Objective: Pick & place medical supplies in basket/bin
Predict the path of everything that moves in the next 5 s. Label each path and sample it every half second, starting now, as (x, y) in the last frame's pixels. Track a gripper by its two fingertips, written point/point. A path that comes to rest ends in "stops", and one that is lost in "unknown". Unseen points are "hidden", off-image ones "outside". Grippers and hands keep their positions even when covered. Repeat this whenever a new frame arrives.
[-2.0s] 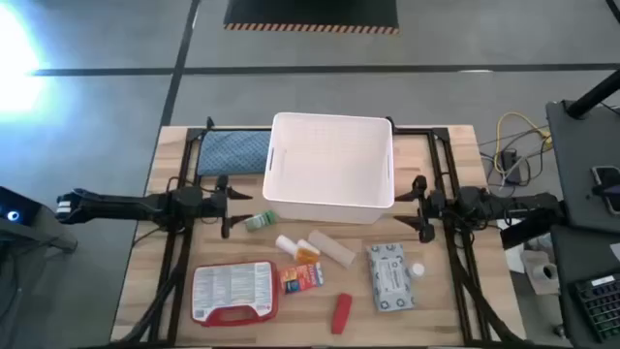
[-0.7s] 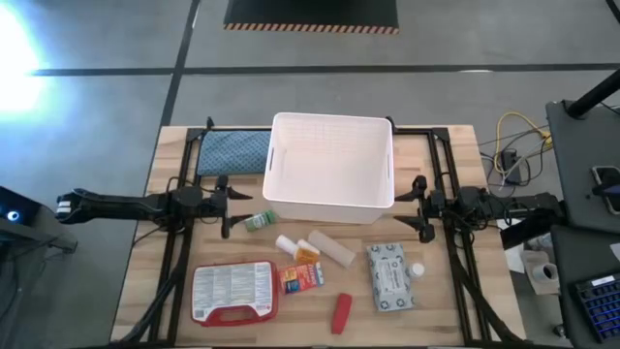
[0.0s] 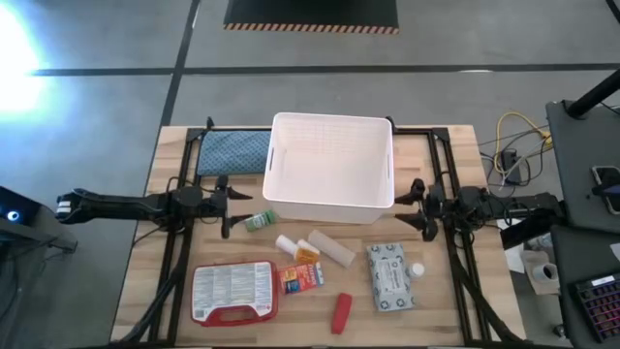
small white pill bottle: (415, 271) (415, 271) (415, 271) (415, 271) (415, 271) (415, 271) hidden hidden hidden hidden (404, 250)
robot's right gripper: (394, 214)/(391, 202) (395, 207)/(391, 207) (408, 240)/(408, 240) (420, 254)/(422, 246) (425, 267)/(425, 253) (427, 279)/(425, 261) (419, 279)/(417, 256) (413, 278)/(412, 258) (412, 279)/(412, 258) (411, 274)/(412, 262) (397, 253)/(402, 245)

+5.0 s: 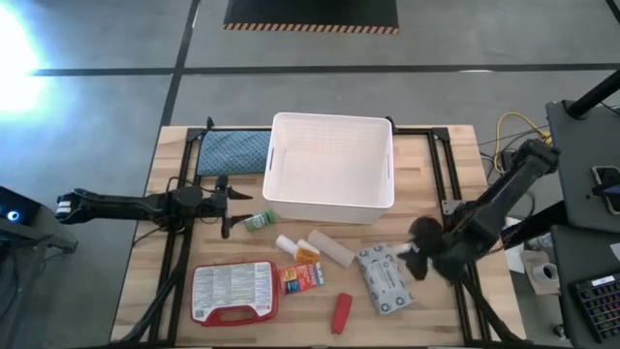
small white pill bottle: (404, 250) (390, 204) (376, 158) (367, 168) (360, 192) (365, 196) stops
robot's left gripper: (252, 200)/(253, 215) (252, 200)/(253, 215) (252, 200)/(253, 215) (252, 200)/(253, 215) (252, 200)/(253, 215) (251, 195)/(252, 210) (253, 196)/(255, 200) (250, 183)/(250, 188) (243, 199)/(250, 210) (249, 211)/(256, 224) (250, 216)/(256, 229)
robot's right gripper: (397, 253)/(402, 245) (400, 169)/(404, 163) (369, 152)/(376, 144) (353, 149)/(364, 134) (359, 153)/(369, 137) (361, 171)/(371, 158) (359, 167)/(371, 157) (362, 161)/(373, 150) stops

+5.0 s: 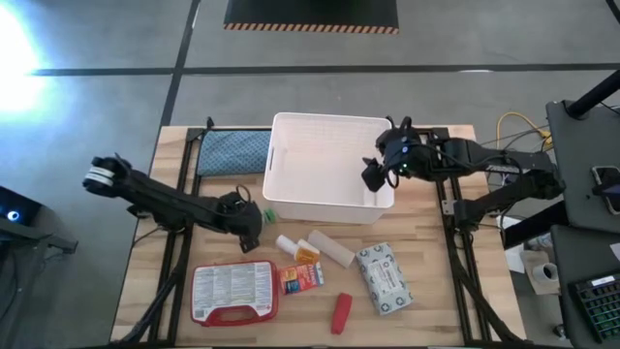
green-capped bottle: (260, 221) (262, 220) (257, 223) (264, 174) (310, 175) (308, 162) (304, 159) (308, 162) (313, 167) (315, 169) (310, 164)
red first aid case: (234, 293) (234, 293) (234, 293) (234, 293) (234, 293) (234, 293) (234, 293) (235, 294) (239, 289) (245, 253) (243, 250)
white medicine bottle: (287, 245) (287, 245) (287, 245) (287, 245) (287, 245) (287, 245) (287, 245) (287, 245) (288, 243) (294, 235) (294, 235)
robot's left gripper: (250, 216)/(256, 229) (255, 217)/(260, 230) (248, 220)/(253, 231) (266, 169)/(272, 183) (297, 156)/(305, 173) (267, 164)/(275, 183) (239, 236)/(241, 254) (220, 299)/(221, 314) (228, 305)/(229, 319) (229, 263)/(232, 276) (233, 286)/(232, 300)
robot's right gripper: (364, 158)/(375, 147) (366, 152)/(378, 142) (366, 152)/(378, 141) (365, 151)/(377, 141) (363, 164)/(373, 154) (366, 203)/(374, 192) (347, 213)/(353, 202) (338, 231)/(344, 220) (337, 235)/(343, 223) stops

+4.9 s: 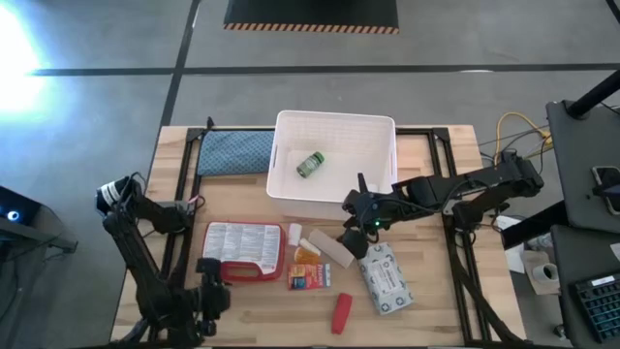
red first aid case: (243, 251) (244, 248) (245, 242) (239, 236) (240, 229) (274, 213) (308, 198) (335, 186) stops
robot's left gripper: (232, 286)/(231, 301) (238, 277)/(238, 291) (240, 265)/(242, 277) (239, 271)/(239, 273) (243, 250)/(244, 253) (278, 204)/(279, 207) (314, 173)/(314, 177) (315, 158)/(316, 170) (273, 179)/(274, 191) (263, 215)/(264, 226) (261, 226)/(262, 237)
robot's right gripper: (338, 239)/(344, 227) (338, 238)/(344, 226) (344, 238)/(350, 226) (340, 234)/(347, 221) (332, 203)/(338, 189) (353, 175)/(359, 162) (359, 171)/(365, 158) (360, 175)/(367, 162) (372, 213)/(381, 204) (364, 267)/(371, 254) (343, 266)/(350, 253)

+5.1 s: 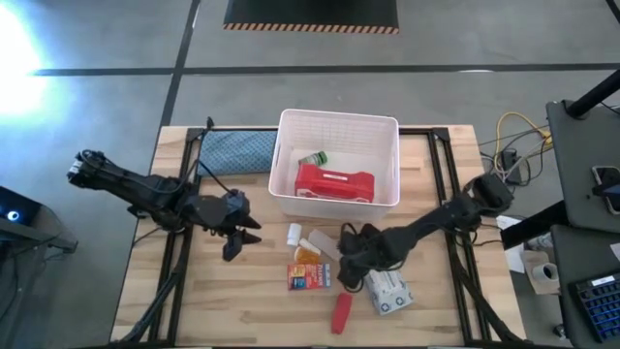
beige bandage roll: (331, 248) (330, 243) (324, 248) (334, 196) (345, 147) (349, 166) (357, 171) stops
robot's left gripper: (261, 228)/(262, 239) (261, 226)/(263, 237) (262, 225)/(263, 236) (262, 225)/(263, 236) (264, 224)/(266, 236) (266, 221)/(269, 232) (266, 221)/(268, 232) (264, 231)/(268, 240) (281, 241)/(288, 251) (293, 233)/(307, 243) (289, 234)/(304, 241)
robot's right gripper: (343, 262)/(350, 250) (342, 258)/(348, 247) (340, 258)/(342, 254) (335, 225)/(337, 221) (355, 159)/(360, 156) (352, 165)/(366, 153) (381, 208)/(393, 195) (391, 249)/(406, 242) (389, 248)/(404, 244) (391, 248)/(405, 241) (391, 247)/(404, 238)

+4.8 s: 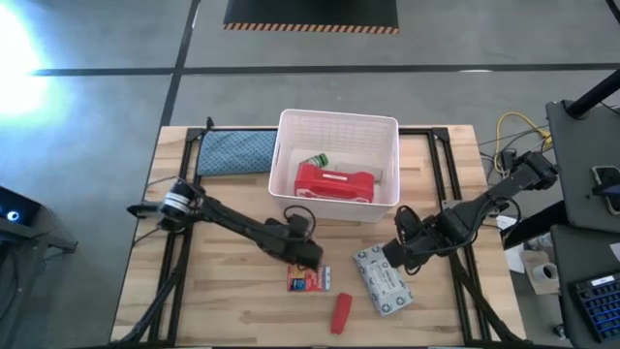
white medicine bottle: hidden hidden hidden (308, 216) (333, 150) (353, 156) (367, 163) stops
robot's left gripper: (290, 232)/(305, 240) (290, 236)/(300, 241) (284, 245)/(294, 252) (305, 213)/(313, 223) (321, 144)/(331, 156) (306, 189)/(314, 206) (289, 257)/(295, 274) (297, 259)/(301, 275) (298, 258)/(301, 274) (301, 270)/(304, 285) (316, 274)/(321, 283)
robot's right gripper: (392, 248)/(404, 239) (392, 247)/(403, 238) (392, 246)/(403, 238) (392, 246)/(403, 237) (393, 243)/(403, 235) (394, 247)/(403, 237) (393, 251)/(400, 240) (390, 253)/(398, 241) (402, 265)/(409, 255) (398, 283)/(406, 276) (398, 285)/(405, 278)

